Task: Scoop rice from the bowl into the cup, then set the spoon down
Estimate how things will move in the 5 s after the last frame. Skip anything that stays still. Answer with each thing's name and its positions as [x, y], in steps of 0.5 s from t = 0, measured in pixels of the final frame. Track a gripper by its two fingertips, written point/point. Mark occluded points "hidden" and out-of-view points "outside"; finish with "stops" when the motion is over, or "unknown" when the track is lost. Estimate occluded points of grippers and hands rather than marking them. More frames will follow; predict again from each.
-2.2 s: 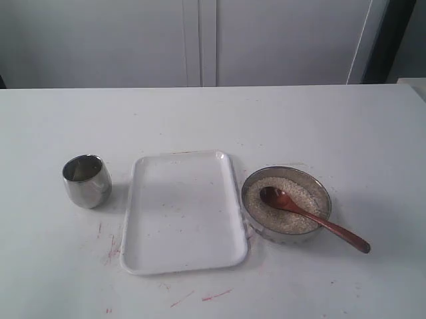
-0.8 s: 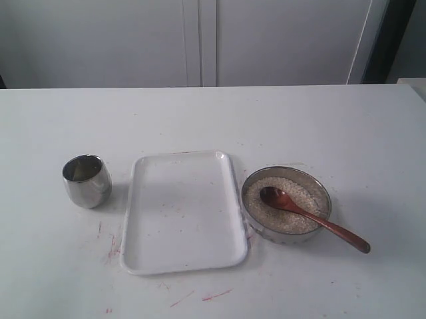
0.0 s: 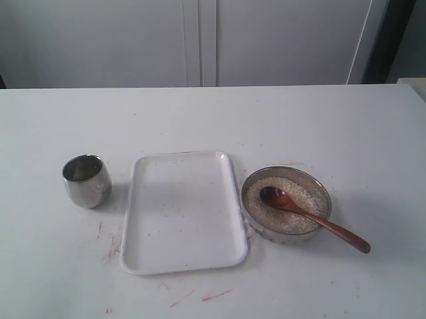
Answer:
robot's right gripper: outside outside outside outside [406, 13]/[407, 13] [380, 110]/[380, 110] [383, 212]/[384, 212] [342, 249]/[375, 220] [340, 254]/[370, 224] [346, 252]/[373, 221] [339, 249]/[362, 223]

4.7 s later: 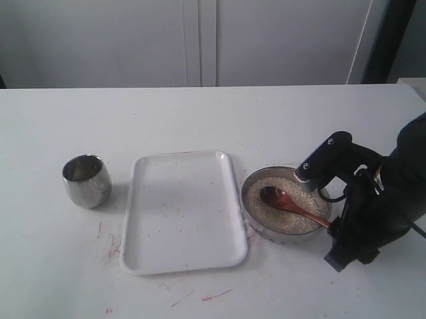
brown wooden spoon: [312, 217] [312, 217] [313, 217] [314, 216] [314, 215] [322, 207] [334, 197] [342, 176] [338, 168] [325, 182] [322, 194]
robot's right gripper: [340, 252]/[367, 222] [341, 250]/[360, 227] [335, 246]/[354, 224] [333, 247]/[349, 229] [334, 241]/[342, 232] [343, 239]/[351, 230] [380, 233]/[387, 221] [414, 198]/[419, 183] [392, 164]/[392, 149] [378, 177]/[376, 163] [372, 190]/[371, 177]

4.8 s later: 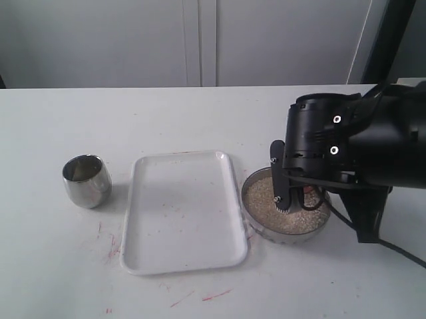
brown wooden spoon: [323, 190] [322, 201] [318, 207] [313, 210] [319, 210] [321, 215] [320, 217] [314, 213] [293, 202] [255, 169] [214, 147]
robot's right gripper: [374, 183]/[372, 169] [371, 198]/[370, 185] [364, 212]/[362, 199] [345, 224]/[347, 211] [351, 224]/[354, 210] [353, 240]/[358, 227] [337, 239]/[344, 227] [336, 247]/[345, 237] [315, 235]/[325, 226] [272, 193]/[282, 184] [234, 176]/[243, 166]

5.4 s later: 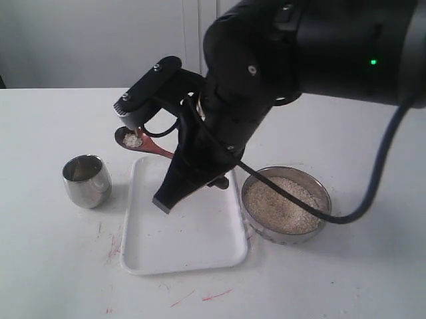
brown wooden spoon: [170, 155] [142, 148] [123, 151] [116, 149] [112, 158] hidden hidden hidden hidden hidden hidden
robot's right gripper: [193, 180]/[202, 170] [166, 170]/[173, 160] [148, 167]/[154, 157] [143, 158]/[146, 146] [139, 148]/[139, 136] [144, 151]/[142, 139] [143, 140]/[139, 129] [143, 137]/[139, 126] [143, 131]/[138, 120] [129, 129]/[123, 119] [132, 130]/[129, 118]

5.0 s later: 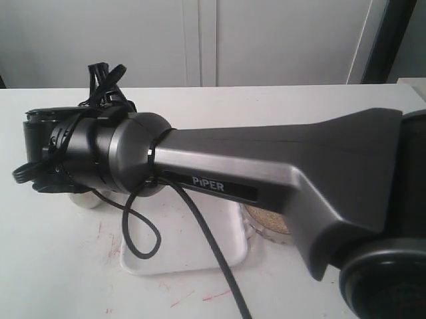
brown wooden spoon: hidden [112, 83] [134, 86] [157, 103] [159, 140] [162, 177] [170, 191] [175, 195] [176, 196] [175, 199] [174, 205]
robot's right gripper: [132, 130]/[129, 118] [126, 111]/[134, 101] [127, 107]/[142, 104] [162, 135]/[176, 131] [179, 179]/[192, 176] [157, 203]/[170, 204] [163, 222]/[175, 224] [170, 220]/[181, 222] [170, 225]/[180, 227] stops

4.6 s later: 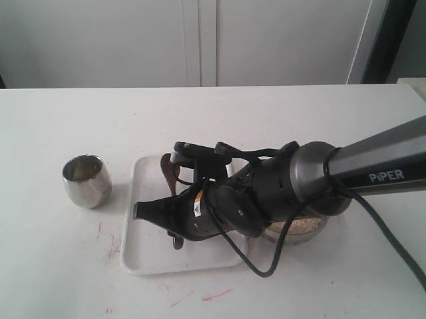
brown wooden spoon: [174, 199] [173, 205] [172, 212] [159, 216] [156, 217] stops
robot's right gripper: [168, 225]/[179, 225] [168, 225]/[179, 225] [168, 227]/[181, 227] [168, 228]/[182, 228] [161, 191]/[167, 191] [158, 101]/[158, 101] [227, 28]/[227, 28] outside outside outside outside

